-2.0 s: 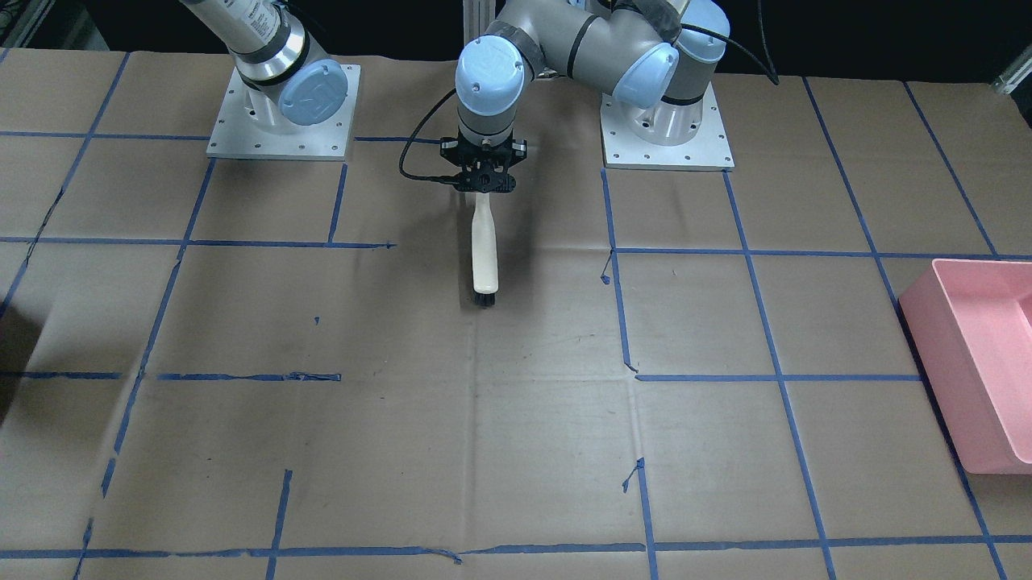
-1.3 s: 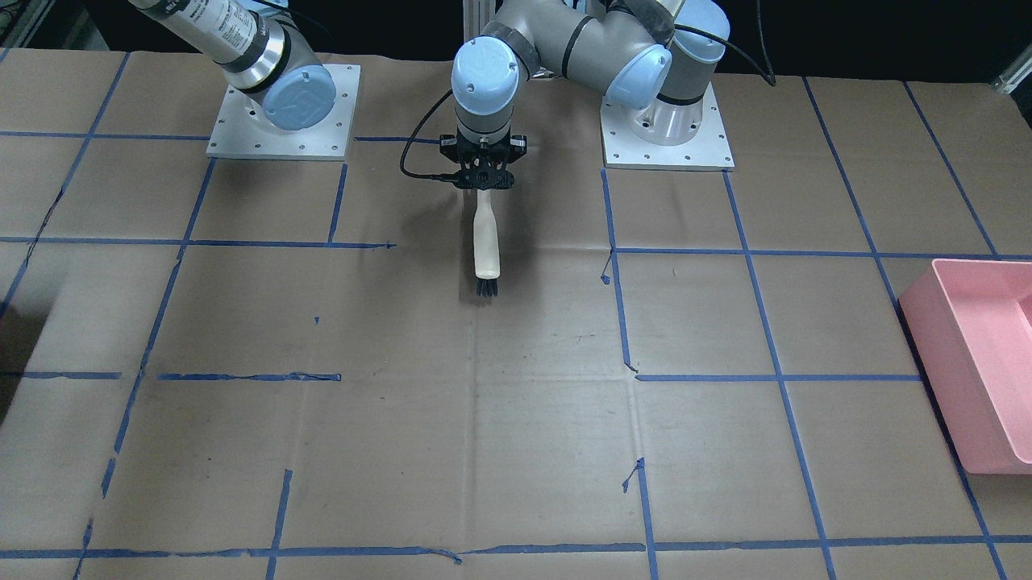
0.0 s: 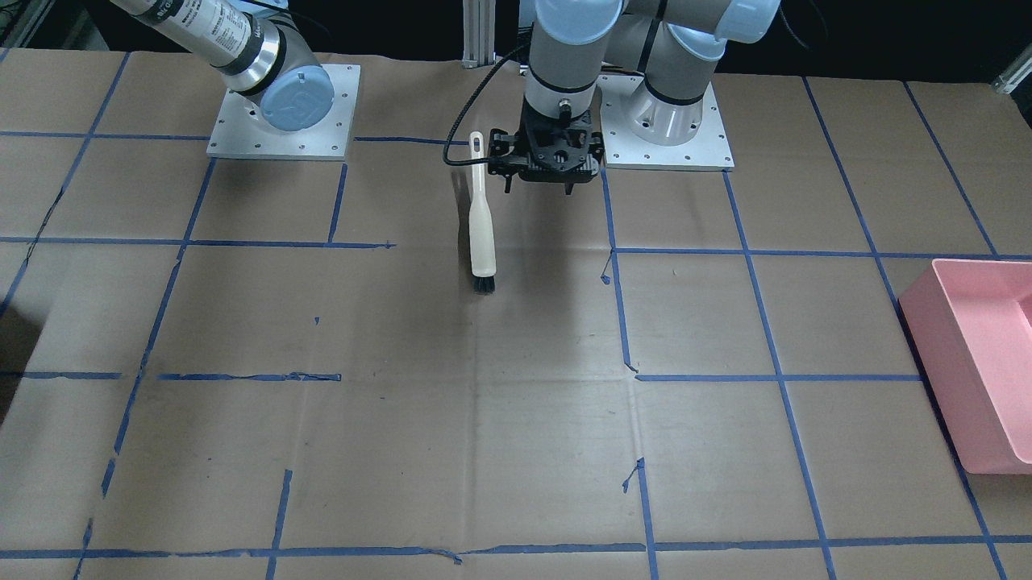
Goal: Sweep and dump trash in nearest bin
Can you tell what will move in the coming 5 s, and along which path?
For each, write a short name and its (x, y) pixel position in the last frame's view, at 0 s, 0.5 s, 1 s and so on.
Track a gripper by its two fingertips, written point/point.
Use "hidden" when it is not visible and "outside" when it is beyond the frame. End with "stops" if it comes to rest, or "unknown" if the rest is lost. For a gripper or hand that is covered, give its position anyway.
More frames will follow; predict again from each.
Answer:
robot's left gripper: (567, 191)/(511, 189) (661, 202)/(596, 197) (696, 162)/(624, 155) (722, 138)/(645, 134) (728, 159)/(649, 156) (723, 167)/(646, 169) (727, 178)/(648, 176) (726, 180)/(648, 179) stops

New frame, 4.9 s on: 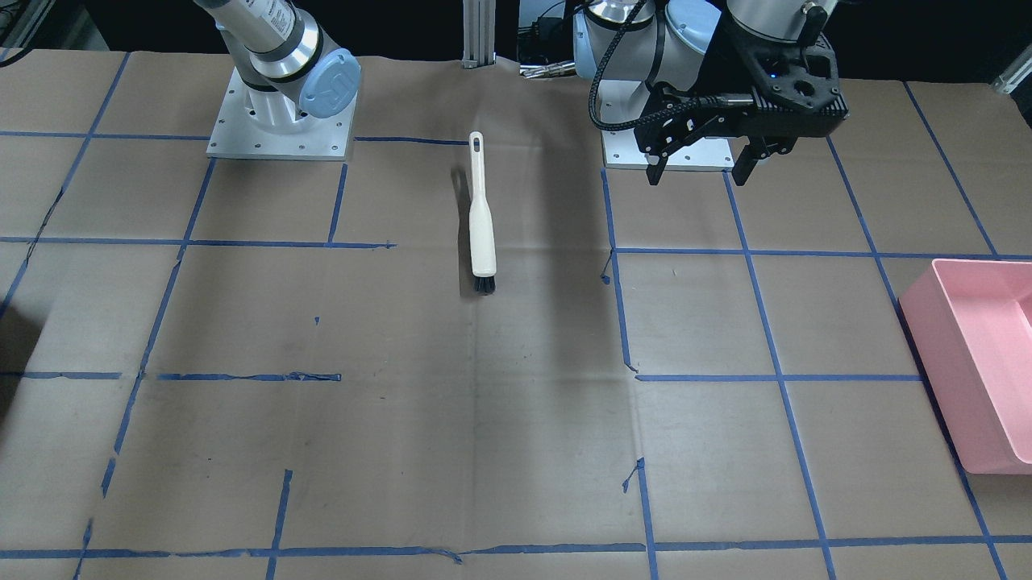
white plastic dustpan: hidden hidden hidden hidden hidden hidden (84, 374) (188, 399) (287, 417) (375, 426) (463, 434)
robot's right gripper: outside outside outside outside outside outside (64, 275)/(31, 284) (177, 299)/(147, 305) (295, 325)/(269, 331) (401, 345)/(378, 350) (466, 356)/(444, 359)

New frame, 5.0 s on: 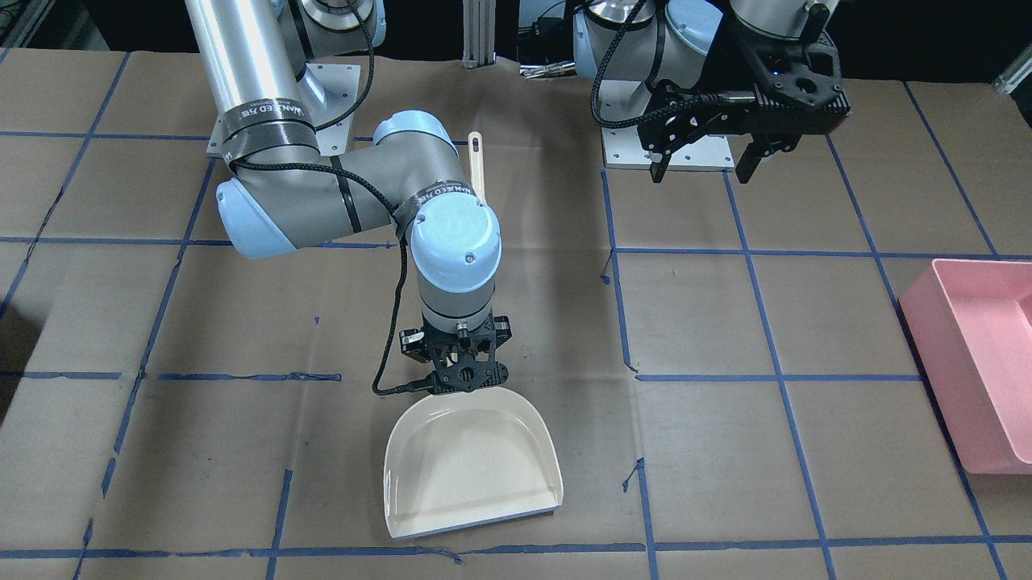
robot's right gripper: (466, 356)/(444, 359) (469, 360)/(448, 362) (470, 363)/(448, 366) (476, 365)/(433, 369) (463, 361)/(397, 365) (387, 312)/(314, 319) (301, 254)/(223, 262) (272, 184)/(192, 188) (264, 177)/(181, 180) (269, 192)/(185, 196) (260, 204)/(175, 207)

